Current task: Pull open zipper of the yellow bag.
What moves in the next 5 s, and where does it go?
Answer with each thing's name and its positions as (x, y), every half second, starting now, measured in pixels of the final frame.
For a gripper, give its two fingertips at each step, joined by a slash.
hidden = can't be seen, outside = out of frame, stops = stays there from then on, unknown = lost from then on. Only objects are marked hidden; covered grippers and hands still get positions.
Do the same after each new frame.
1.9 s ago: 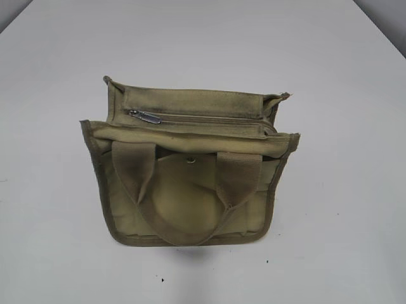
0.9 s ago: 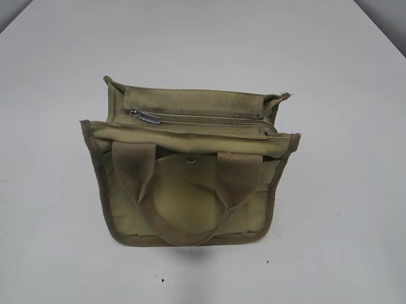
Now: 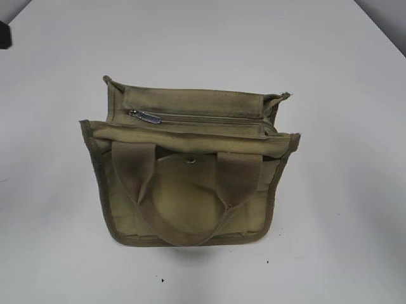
yellow canvas bag: (190, 165) (190, 165) (191, 165) (194, 165) (196, 165) (197, 165) (198, 165) (196, 165) stops
robot's left gripper: outside/(5, 41) (110, 107)/(123, 100) (133, 105)/(145, 97) (160, 97)/(162, 96) (158, 86)/(160, 85) (157, 87)/(158, 86) (159, 87)/(160, 86) (151, 87)/(153, 86) stops
robot's right gripper: outside (233, 50)/(261, 16) (155, 104)/(174, 70) (149, 114)/(166, 81) (159, 119)/(169, 97) (167, 123)/(168, 120) (191, 118)/(191, 118) (276, 116)/(276, 116) (271, 109)/(271, 109) (190, 109)/(204, 95) (187, 142)/(198, 127)

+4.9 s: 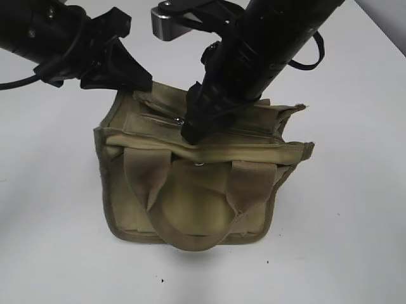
robot's left gripper: (151, 87)/(153, 87) (151, 90)/(152, 89) (152, 91)/(153, 90) (152, 90)/(153, 89) (152, 89)/(153, 88) (148, 92)/(151, 90) (81, 83)/(108, 86) outside outside stops
robot's right gripper: (186, 140)/(198, 123) (192, 138)/(194, 136) (206, 141)/(206, 141) (259, 137)/(259, 137) (305, 123)/(305, 123) (301, 124)/(302, 123) (327, 133)/(341, 126) outside outside stops

